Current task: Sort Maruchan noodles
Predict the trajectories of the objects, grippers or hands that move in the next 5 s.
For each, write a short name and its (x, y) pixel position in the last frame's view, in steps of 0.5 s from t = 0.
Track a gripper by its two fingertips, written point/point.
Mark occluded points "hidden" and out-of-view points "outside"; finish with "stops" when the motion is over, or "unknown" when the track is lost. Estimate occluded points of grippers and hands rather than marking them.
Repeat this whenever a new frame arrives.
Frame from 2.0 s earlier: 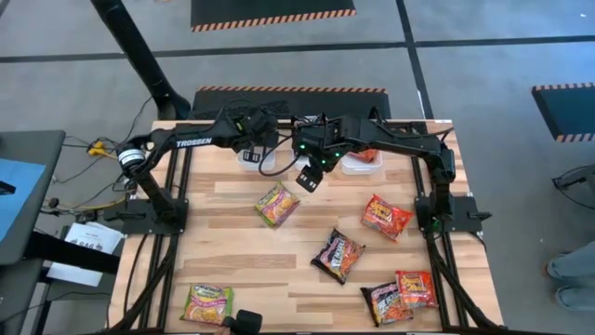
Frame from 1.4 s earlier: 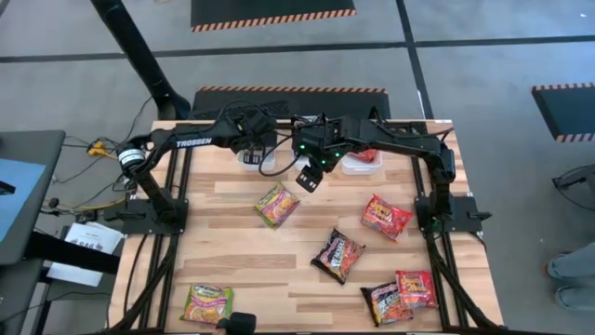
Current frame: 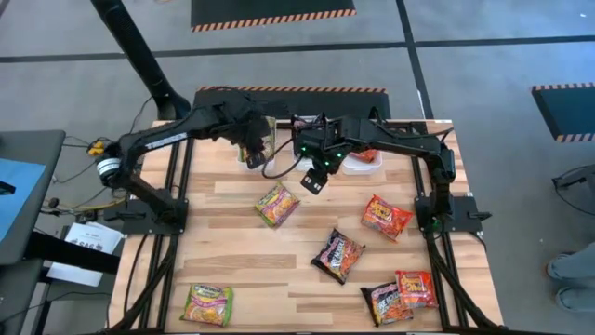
robot's left gripper: (263, 143)/(265, 148) (248, 146)/(249, 151) (245, 147)/(247, 152) stops
robot's right gripper: (314, 182)/(322, 172) (332, 209)/(338, 197) (359, 234)/(365, 221) (396, 259)/(401, 245) (407, 271)/(419, 261) (400, 276)/(416, 271) (395, 271)/(411, 268) (393, 271)/(409, 269) (398, 274)/(414, 273) (397, 285)/(412, 282) (404, 289)/(412, 286)

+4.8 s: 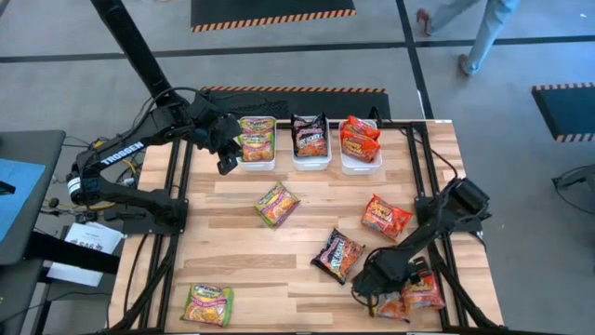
red noodle packet: (421, 291) (421, 294) (409, 289) (387, 277) (361, 243) (344, 201) (346, 156) (357, 146) (359, 144) stops
robot's right gripper: (402, 288)/(415, 284) (407, 287)/(407, 287) (403, 279)/(403, 279) (381, 263)/(382, 263) (359, 231)/(360, 231) (341, 194)/(341, 194) (341, 147)/(341, 147) (343, 141)/(344, 141) (347, 138)/(347, 138) (369, 144)/(369, 144) (364, 140)/(364, 139)

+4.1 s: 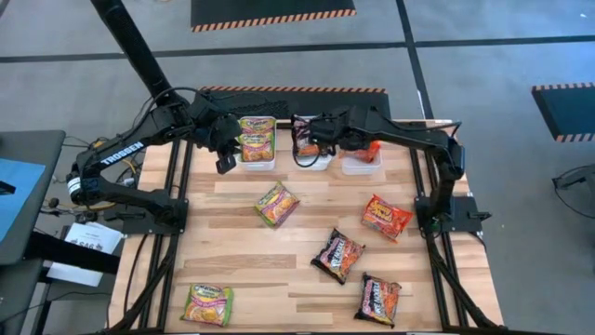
robot's right gripper: (349, 135)/(349, 135) (369, 141)/(370, 141) (364, 139)/(364, 139) (361, 134)/(366, 132) (360, 134)/(368, 132) (357, 139)/(365, 136) (354, 146)/(362, 143) (333, 151)/(340, 148) (353, 165)/(361, 160) (366, 165)/(373, 161) (371, 155)/(378, 150)

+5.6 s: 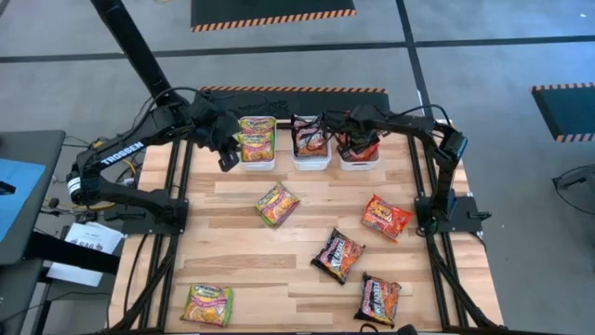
robot's left gripper: (239, 144)/(241, 148) (240, 142)/(242, 147) (239, 141)/(241, 145) (238, 141)/(241, 145) (238, 141)/(241, 145) (238, 141)/(241, 145) (240, 143)/(242, 148) (241, 168)/(243, 173) (240, 202)/(241, 208) (241, 219)/(241, 225) (243, 222)/(244, 228)
robot's right gripper: (365, 146)/(372, 142) (354, 145)/(360, 140) (334, 146)/(339, 141) (335, 147)/(340, 142) (336, 153)/(342, 148) (336, 150)/(342, 145) (336, 163)/(340, 158) (337, 197)/(339, 190) (345, 227)/(347, 217) (342, 249)/(349, 234) (339, 247)/(350, 235)

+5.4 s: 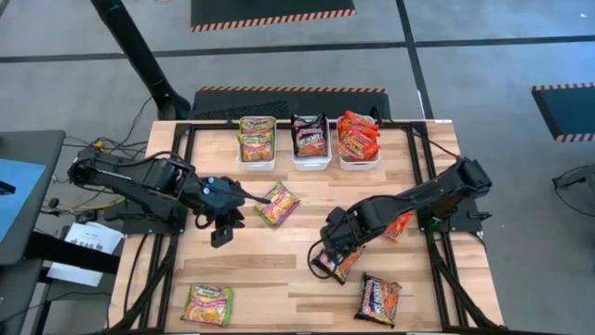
black and orange noodle packet: (337, 256) (337, 256) (337, 256) (333, 262) (329, 266) (326, 262) (317, 247) (311, 205) (306, 167) (302, 138) (297, 108)
robot's left gripper: (245, 220)/(245, 226) (246, 216)/(246, 222) (246, 216)/(246, 222) (246, 216)/(246, 222) (246, 216)/(246, 222) (246, 216)/(246, 222) (248, 209)/(248, 215) (249, 199)/(250, 205) (250, 177)/(252, 183) (247, 160)/(250, 165) (244, 149)/(247, 154)
robot's right gripper: (339, 249)/(350, 238) (340, 250)/(351, 240) (340, 247)/(351, 238) (339, 246)/(350, 238) (335, 255)/(344, 250) (336, 252)/(337, 252) (320, 236)/(321, 236) (311, 189)/(312, 189) (315, 150)/(315, 150) (311, 120)/(312, 119) (316, 93)/(316, 93)

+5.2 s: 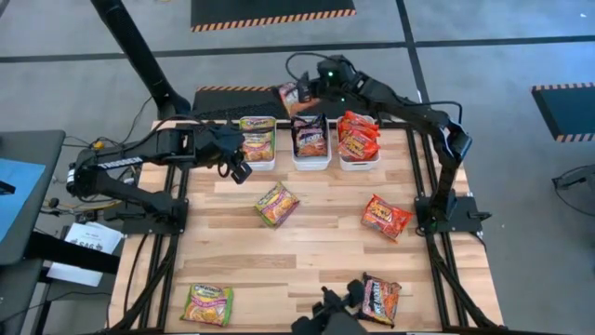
black and orange noodle packet: (296, 97) (315, 103) (326, 110) (318, 123) (309, 137) (305, 138) (304, 140) (304, 142) stops
robot's right gripper: (308, 84)/(308, 84) (328, 78)/(328, 78) (345, 95)/(345, 95) (328, 116)/(328, 116) (322, 125)/(323, 125) (314, 129)/(315, 128) (312, 132)/(315, 132) (307, 136)/(314, 136) (315, 139)/(321, 137) (313, 138)/(318, 134) (320, 149)/(325, 145)

